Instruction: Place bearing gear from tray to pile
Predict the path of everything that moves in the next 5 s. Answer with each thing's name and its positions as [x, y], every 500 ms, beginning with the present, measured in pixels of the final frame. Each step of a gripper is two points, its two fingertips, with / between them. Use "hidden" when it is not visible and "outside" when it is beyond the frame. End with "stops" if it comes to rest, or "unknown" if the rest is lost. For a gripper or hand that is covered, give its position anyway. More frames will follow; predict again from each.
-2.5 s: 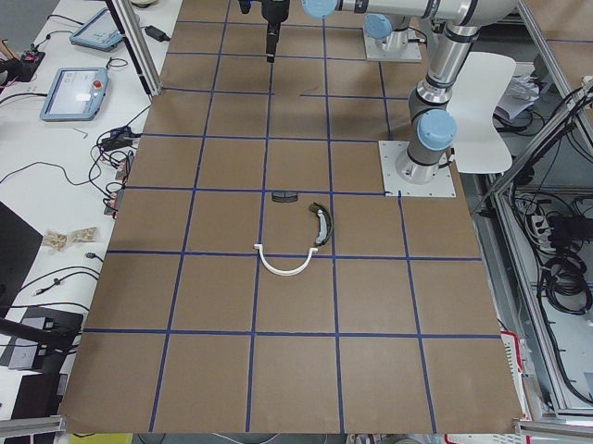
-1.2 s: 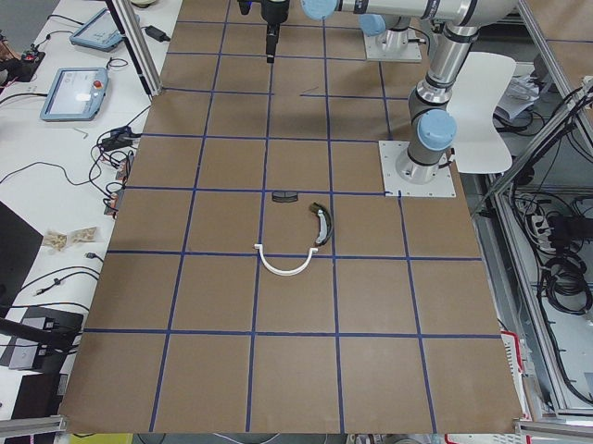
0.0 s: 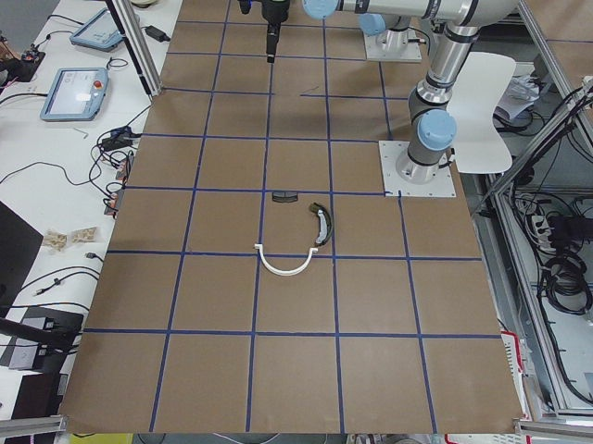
robot's left gripper: [271, 63]/[274, 45] [271, 63]/[274, 45] [271, 63]/[274, 45] [271, 63]/[274, 45] [271, 63]/[274, 45] [271, 63]/[274, 45] [271, 63]/[274, 45] [275, 69]/[278, 51] [285, 100]/[286, 83] [288, 105]/[289, 90] [295, 107]/[297, 93]
robot's right gripper: outside outside outside outside [275, 14]/[275, 12] [282, 61]/[283, 58] [297, 96]/[297, 93] [294, 96]/[296, 88] [279, 59]/[280, 49] [277, 20]/[276, 10] outside

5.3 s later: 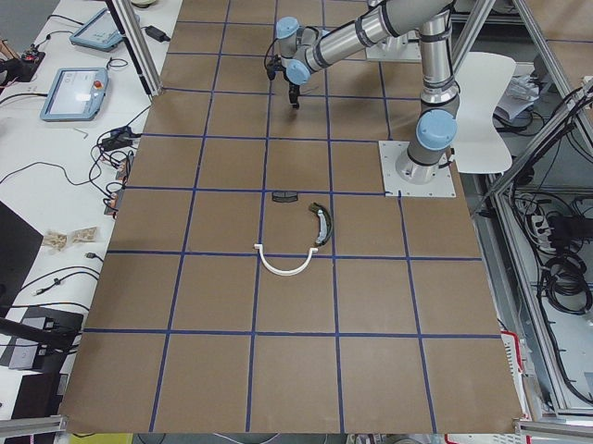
small black bearing gear: [296, 105] [284, 104] [272, 103] [266, 123] [266, 161] [267, 199] [267, 217] stops
robot's left gripper: [296, 108]/[298, 96] [296, 107]/[297, 103] [278, 100]/[279, 97] [257, 124]/[259, 120] [251, 176]/[254, 171] [261, 216]/[263, 211] [259, 222]/[266, 207] [244, 181]/[253, 161] [250, 110]/[252, 92] [264, 70]/[266, 53] [265, 66]/[267, 48]
robot's right gripper: outside outside outside outside outside outside outside outside outside [291, 17]/[293, 14] [291, 54]/[293, 52]

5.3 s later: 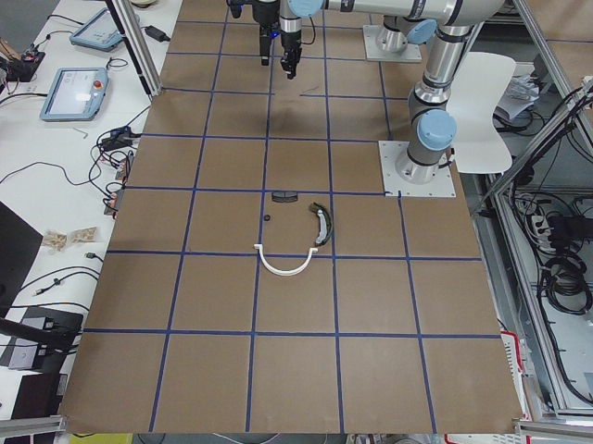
small black bearing gear: [290, 77] [291, 96] [291, 108] hidden hidden hidden hidden hidden [269, 117] [265, 162] [262, 207]
robot's left gripper: [266, 66]/[267, 48] [266, 66]/[267, 48] [265, 70]/[267, 53] [267, 96]/[269, 79] [282, 106]/[283, 91] [293, 116]/[294, 101] [292, 115]/[293, 104] [287, 109]/[287, 105] [265, 110]/[266, 106] [261, 158]/[263, 153] [260, 210]/[263, 205]
robot's right gripper: [292, 80]/[294, 77] [294, 104]/[297, 102] [286, 102]/[294, 95] [281, 65]/[288, 55] [284, 21]/[287, 11] outside outside outside outside outside outside

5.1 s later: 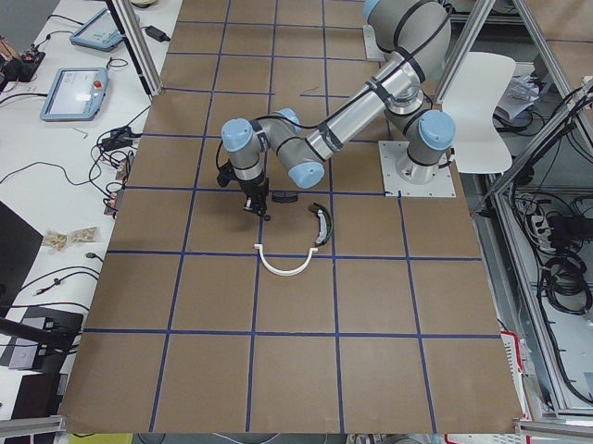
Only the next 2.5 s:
small black bearing gear: [261, 214] [265, 222] [268, 229] stops
robot's left gripper: [261, 215]/[264, 210] [265, 230]/[268, 224] [260, 226]/[268, 208] [263, 176]/[270, 155] [267, 93]/[268, 74] [274, 57]/[277, 39]

